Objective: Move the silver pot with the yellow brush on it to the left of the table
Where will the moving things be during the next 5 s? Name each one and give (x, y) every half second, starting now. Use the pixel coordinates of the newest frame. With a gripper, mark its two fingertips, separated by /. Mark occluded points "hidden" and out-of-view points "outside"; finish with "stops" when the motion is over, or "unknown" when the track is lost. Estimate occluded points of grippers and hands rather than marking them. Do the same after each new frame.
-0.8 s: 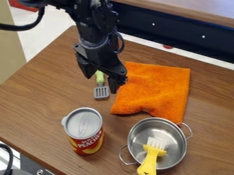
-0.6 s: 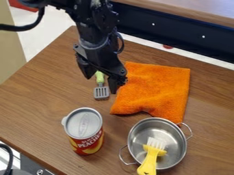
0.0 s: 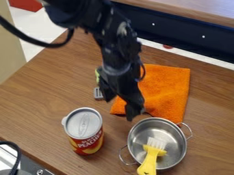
silver pot: (157, 144) (157, 144) (157, 144) (156, 143) (158, 139) (162, 132) (167, 124) (136, 93) (110, 75) (91, 76) (76, 81)
yellow brush: (152, 157) (152, 157) (152, 157) (152, 157) (157, 153) (167, 143) (178, 133) (147, 95) (121, 73) (101, 74) (84, 78)
black robot gripper: (108, 101)/(130, 121) (116, 113)/(139, 132) (117, 117)/(141, 134) (126, 125)/(139, 134) (132, 129)/(139, 133) (134, 126)/(140, 128) (136, 122)/(142, 123) (110, 102)/(116, 100) (87, 90)/(93, 86) (70, 92)/(75, 87) (55, 98)/(60, 93)

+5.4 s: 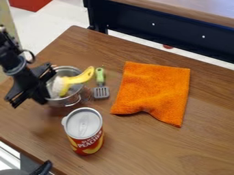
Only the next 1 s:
silver pot: (64, 87) (63, 91) (61, 93)
black robot gripper: (43, 104)/(49, 99) (43, 112)/(50, 104) (37, 115)/(53, 102)

